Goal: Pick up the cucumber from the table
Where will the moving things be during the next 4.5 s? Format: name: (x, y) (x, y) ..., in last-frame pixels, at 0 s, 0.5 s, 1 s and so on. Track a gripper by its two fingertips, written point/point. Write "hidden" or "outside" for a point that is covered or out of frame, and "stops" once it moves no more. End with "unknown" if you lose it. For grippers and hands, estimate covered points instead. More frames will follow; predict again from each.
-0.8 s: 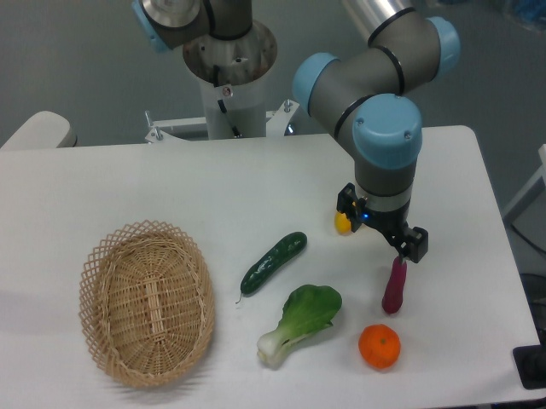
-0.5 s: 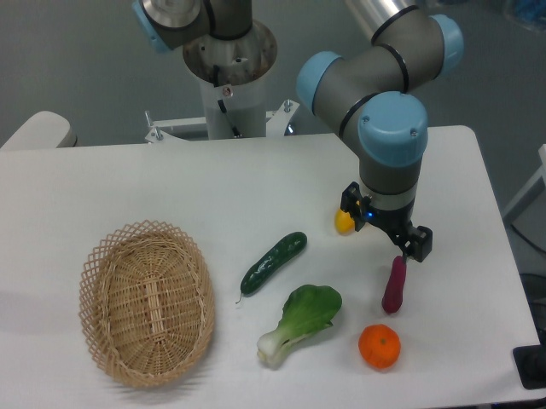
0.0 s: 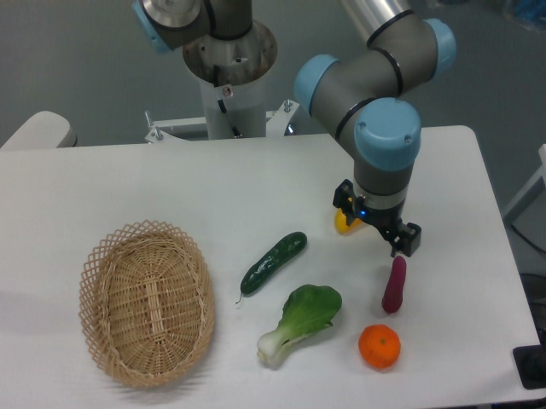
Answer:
dark green cucumber: (273, 263) (273, 263) (273, 263) (273, 263) (273, 263) (274, 263) (292, 260) (339, 239) (393, 213) (428, 195)
gripper: (396, 251)/(355, 223) (356, 244)/(316, 220) (327, 242)/(288, 221) (293, 258)/(257, 234) (287, 266)/(254, 240) (278, 261)/(268, 253) (287, 263)/(282, 259) (359, 231)/(354, 226) (424, 198)/(419, 192) (436, 194)/(431, 189)

